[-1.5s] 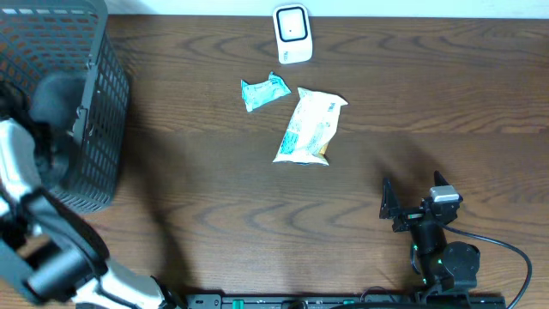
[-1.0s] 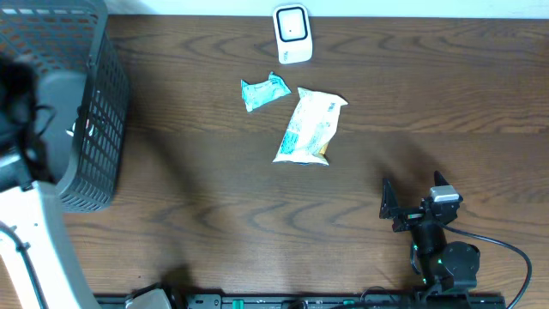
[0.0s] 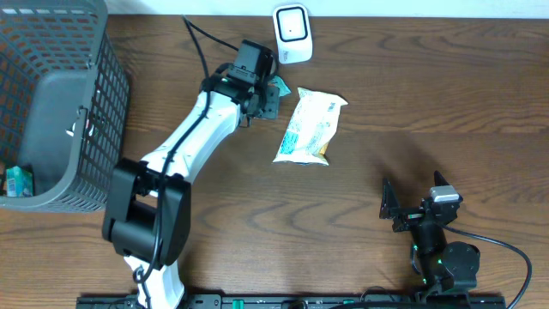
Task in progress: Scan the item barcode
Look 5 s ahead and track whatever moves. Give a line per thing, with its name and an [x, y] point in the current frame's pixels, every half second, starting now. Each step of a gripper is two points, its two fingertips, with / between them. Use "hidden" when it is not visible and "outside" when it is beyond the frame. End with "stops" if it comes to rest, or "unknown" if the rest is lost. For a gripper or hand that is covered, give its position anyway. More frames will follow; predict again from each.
teal tissue pack: [19, 182] [19, 182] [19, 182] hidden hidden hidden hidden hidden [54, 38] [120, 60] [202, 87]
robot's left gripper: [258, 100]/[273, 103] [250, 98]/[285, 104] [110, 30]/[159, 20] outside/[23, 68] outside/[43, 133] outside/[38, 158] [30, 180]/[44, 176] [46, 131]/[49, 130] [14, 18]/[18, 16] [183, 27]/[186, 26] [260, 79]/[264, 78]

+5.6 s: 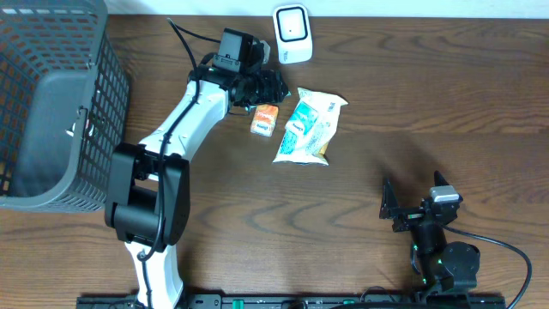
teal tissue pack: [301, 119] [301, 119] hidden hidden hidden [284, 117] stops
robot's left gripper: [265, 91]/[286, 90] [283, 73]/[300, 74] [327, 112]/[331, 113] [320, 121]/[322, 121] [303, 114]/[304, 115] [280, 91]/[281, 91] [154, 18]/[169, 16] outside/[15, 31] [3, 96]/[34, 57] [43, 124]/[72, 94] [66, 137]/[92, 108]

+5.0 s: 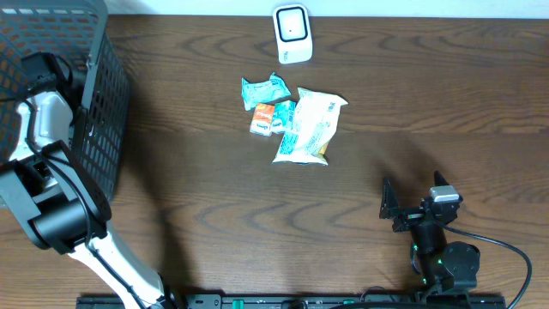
dark green box with round white label: hidden hidden hidden hidden [194, 60] [212, 87] [234, 120] [233, 129] stops
robot's left gripper: [66, 137]/[92, 108] [77, 143]/[96, 122] [76, 146]/[92, 129] outside [151, 47]/[179, 40] [219, 93]/[243, 95] [227, 116]/[249, 117] [218, 116]/[255, 118] [199, 98]/[240, 93] [170, 102]/[209, 89] [170, 102]/[209, 89]
robot's right gripper: [385, 178]/[431, 173] [385, 178]/[431, 173] [385, 178]/[431, 173] [385, 178]/[431, 173] [385, 178]/[431, 173] [385, 178]/[431, 173] [385, 178]/[431, 173] [385, 178]/[431, 173] [385, 178]/[431, 173] [385, 178]/[431, 173] [401, 183]/[453, 163]

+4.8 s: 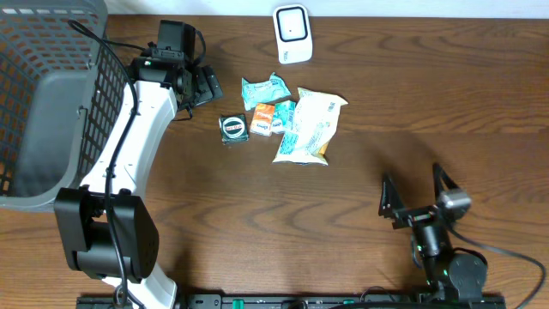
white and yellow snack bag: [310, 126] [310, 126] [310, 126] [310, 126] [310, 126] [299, 125] [324, 112] [313, 139] [311, 146] stops
robot's right gripper: [386, 174]/[431, 163] [405, 159]/[467, 138] [359, 83]/[399, 68] [330, 113]/[353, 122] [309, 132]/[333, 145] [307, 137]/[311, 139] [332, 116]/[332, 116] [331, 92]/[331, 92] [331, 110]/[348, 110] [316, 134]/[349, 149] [302, 144]/[324, 164]

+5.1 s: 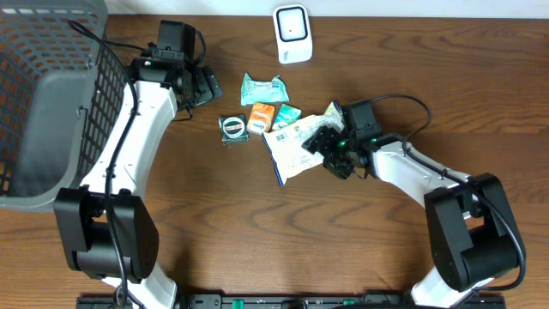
white and yellow snack bag: [310, 145] [303, 142] [302, 142] [294, 132] [319, 94] [322, 65] [314, 89] [317, 100] [353, 91] [355, 106] [336, 133]
teal tissue pack: [287, 120] [287, 120] [287, 120] [271, 115] stops
robot's right gripper: [304, 146]/[323, 163] [326, 125]/[343, 134] [295, 145]/[319, 156] [300, 140]/[300, 140] [326, 92]/[326, 91] [323, 70]/[323, 70] [317, 94]/[317, 94] [320, 106]/[320, 106] [370, 93]/[370, 93] [353, 115]/[360, 109] [311, 109]/[336, 95]

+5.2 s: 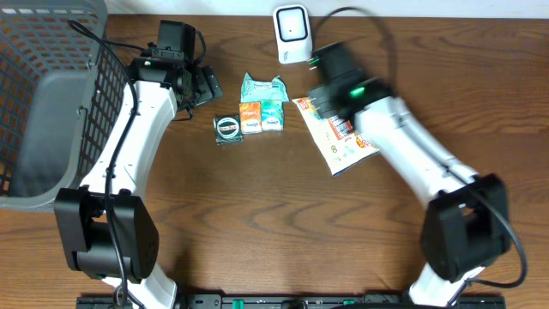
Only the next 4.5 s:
white and yellow snack bag: [336, 133] [332, 128] [328, 116] [305, 60] [291, 20] [344, 30] [454, 62] [468, 65] stops
robot's right gripper: [325, 97]/[355, 85] [328, 121]/[351, 119] [330, 113]/[330, 113] [323, 18]/[323, 18] [299, 14]/[299, 14] [342, 6]/[342, 6] [469, 43]/[479, 48] [386, 44]/[405, 52] [262, 77]/[290, 72] [269, 96]/[290, 94]

